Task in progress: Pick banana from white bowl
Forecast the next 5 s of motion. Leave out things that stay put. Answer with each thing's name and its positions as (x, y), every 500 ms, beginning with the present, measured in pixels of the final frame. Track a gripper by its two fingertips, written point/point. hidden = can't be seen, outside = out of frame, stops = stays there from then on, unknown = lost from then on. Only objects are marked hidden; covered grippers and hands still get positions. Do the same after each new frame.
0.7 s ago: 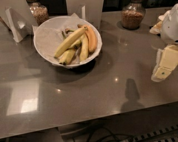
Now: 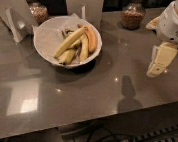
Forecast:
robot gripper: (150, 75)/(147, 27) (126, 56)/(119, 13) (103, 37)/(92, 0) (99, 41)/(84, 0) (95, 47)/(75, 4) (90, 52)/(68, 9) (86, 54)/(64, 13) (80, 52)/(65, 20) (74, 49)/(66, 27) (71, 48)/(66, 33) (74, 47)/(67, 36)

